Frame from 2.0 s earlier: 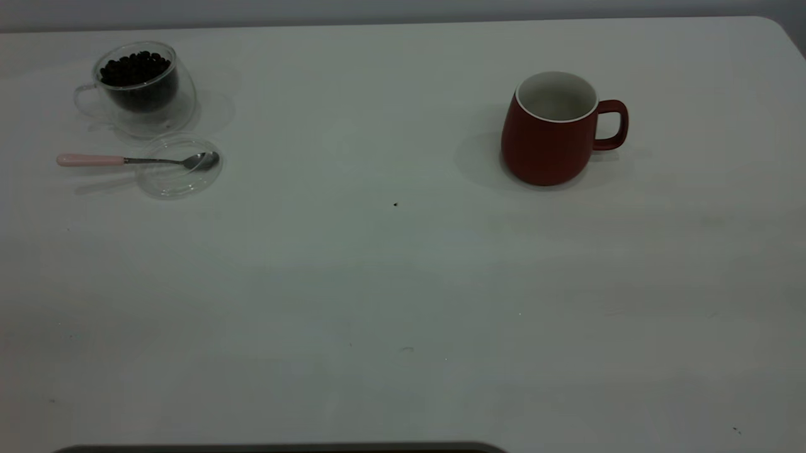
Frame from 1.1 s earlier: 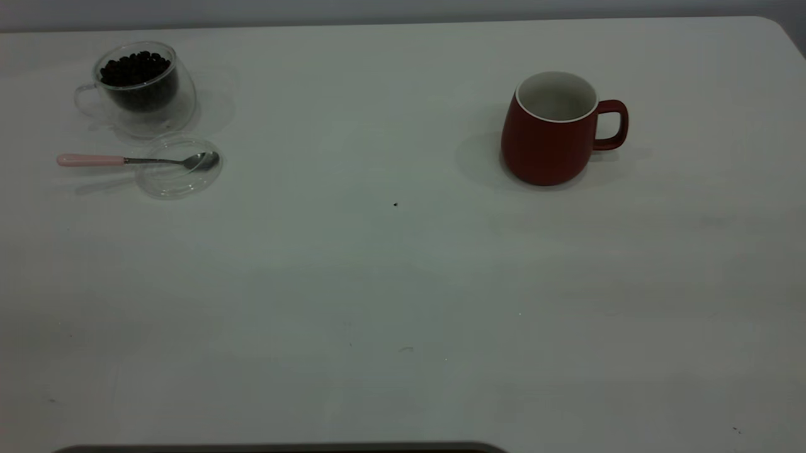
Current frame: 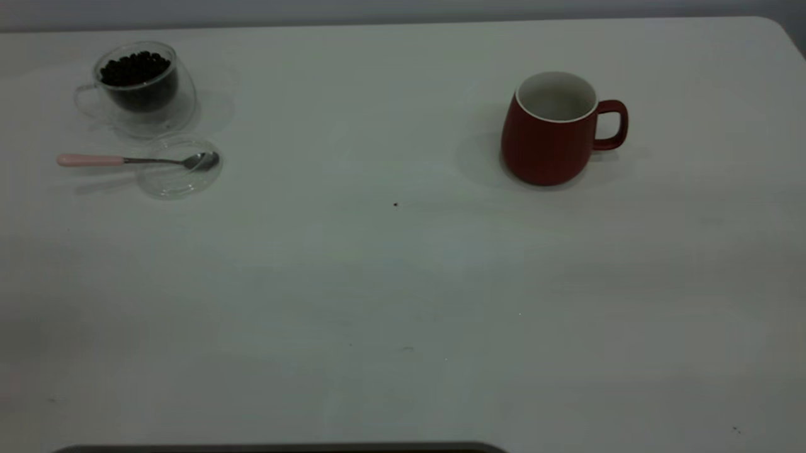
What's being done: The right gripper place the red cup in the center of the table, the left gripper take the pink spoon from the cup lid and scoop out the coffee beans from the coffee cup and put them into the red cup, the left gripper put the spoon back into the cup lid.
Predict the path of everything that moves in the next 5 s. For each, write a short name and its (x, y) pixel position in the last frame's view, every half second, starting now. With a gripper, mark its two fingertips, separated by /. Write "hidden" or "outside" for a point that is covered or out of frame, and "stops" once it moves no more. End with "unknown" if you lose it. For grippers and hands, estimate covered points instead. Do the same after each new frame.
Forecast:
red cup: (555, 128) (555, 128) (555, 128) (550, 127) (506, 124) (399, 130) (370, 136) (363, 137) stops
robot's right gripper: outside outside (670, 63)/(691, 29) (635, 131)/(636, 92) (551, 141)/(557, 103) (420, 146)/(424, 106) (463, 39)/(496, 24) outside outside outside outside

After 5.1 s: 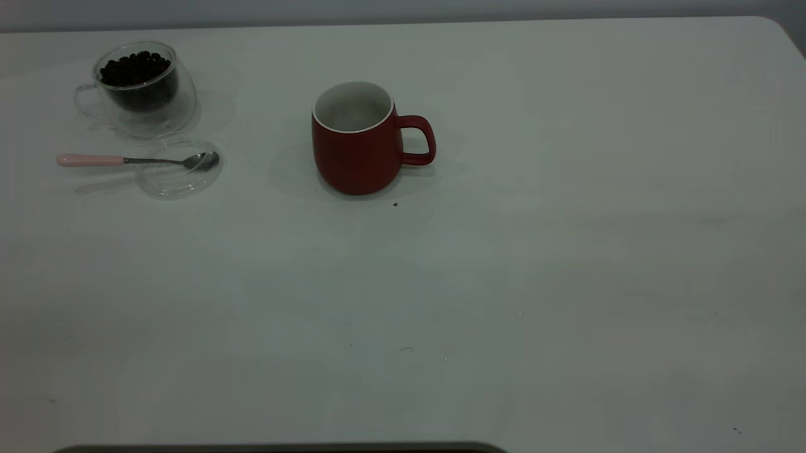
robot's left gripper: outside outside outside outside outside outside/(12, 139) (25, 188)/(53, 159) (75, 189)/(98, 164) (106, 196)/(128, 173) (111, 194)/(126, 178) (119, 181)/(123, 175)

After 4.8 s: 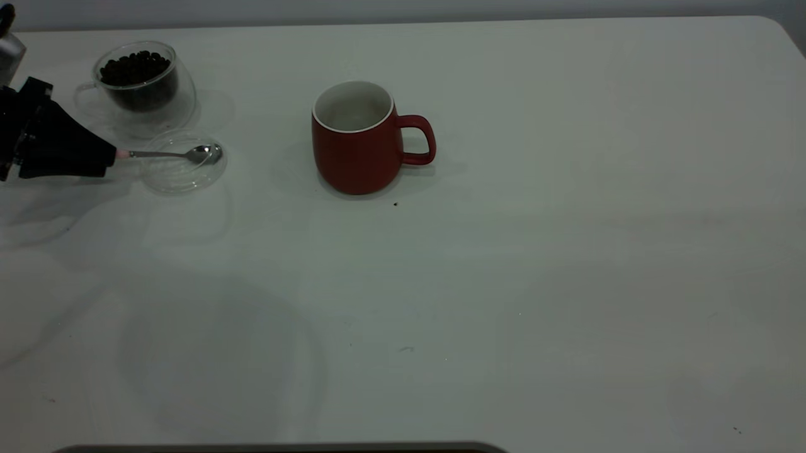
pink-handled spoon: (144, 154) (110, 129) (91, 47) (90, 56) (89, 65) (88, 74) (94, 79) (83, 77) (77, 76) (77, 65) (77, 43)
spoonful of coffee beans: (141, 72) (141, 72) (141, 72) (141, 72) (141, 72) (141, 72) (149, 76) (148, 77) (146, 75) (147, 61) (145, 37)
robot's left gripper: (118, 187)/(126, 178) (86, 157)/(89, 152) (61, 72)/(63, 66) (53, 57)/(56, 51) (66, 87)/(69, 81) (73, 101)/(76, 95) (82, 111)/(85, 104) (72, 108)/(74, 100) (59, 105)/(60, 96) (60, 98)/(61, 89) (60, 77)/(60, 67)

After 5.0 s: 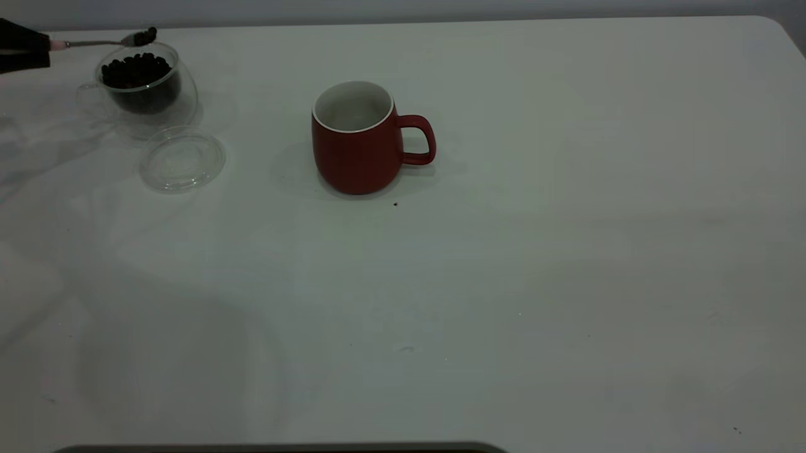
pink-handled spoon: (77, 43) (110, 35) (203, 38) (254, 54) (288, 66) (287, 67) (287, 65) (288, 58) (280, 52) (286, 64) (288, 90)
spoonful of coffee beans: (145, 37) (176, 29) (270, 37) (321, 57) (355, 70) (354, 69) (354, 69) (354, 63) (347, 59) (353, 75) (356, 104)
robot's left gripper: (60, 77)/(60, 67) (94, 68)/(94, 58) (197, 68)/(198, 58) (254, 83)/(256, 74) (267, 96)/(270, 88) (268, 95)/(271, 86) (269, 92)/(272, 83) (269, 83)/(272, 74) (260, 76)/(263, 66) (264, 87)/(268, 78) (267, 110)/(271, 104)

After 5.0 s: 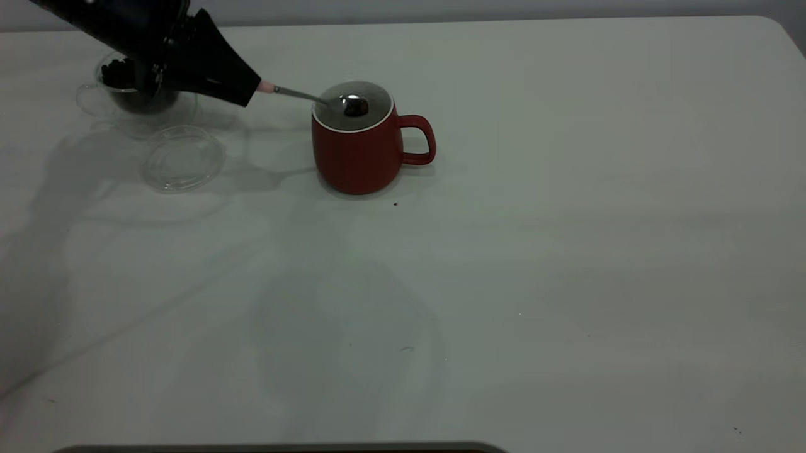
pink-handled spoon: (288, 92) (289, 71) (233, 24) (113, 34) (57, 112) (108, 158) (116, 158) (128, 160) (143, 164) stops
robot's left gripper: (265, 113)/(269, 107) (265, 112)/(267, 109) (218, 32)/(221, 28) (21, 49)/(25, 43) (31, 153)/(33, 146) (92, 191)/(94, 183) (99, 189)/(101, 182) (98, 190)/(102, 177) (95, 185)/(102, 164) (87, 119)/(87, 95) outside

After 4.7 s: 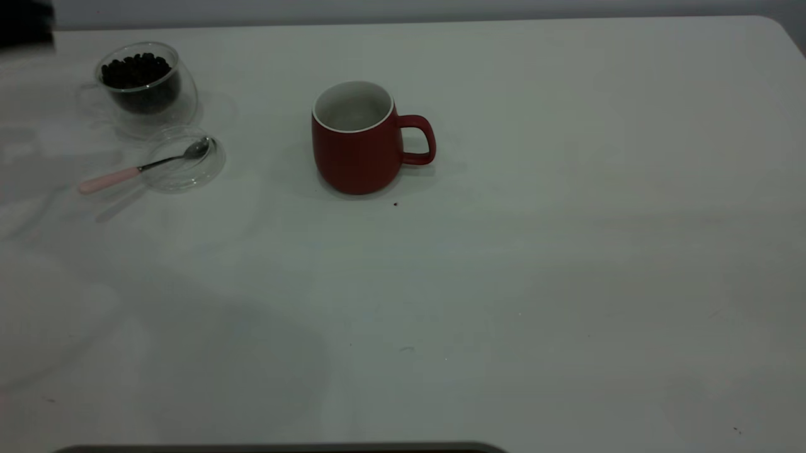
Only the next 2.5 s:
robot's left gripper: (61, 46)/(61, 19) outside outside outside outside outside

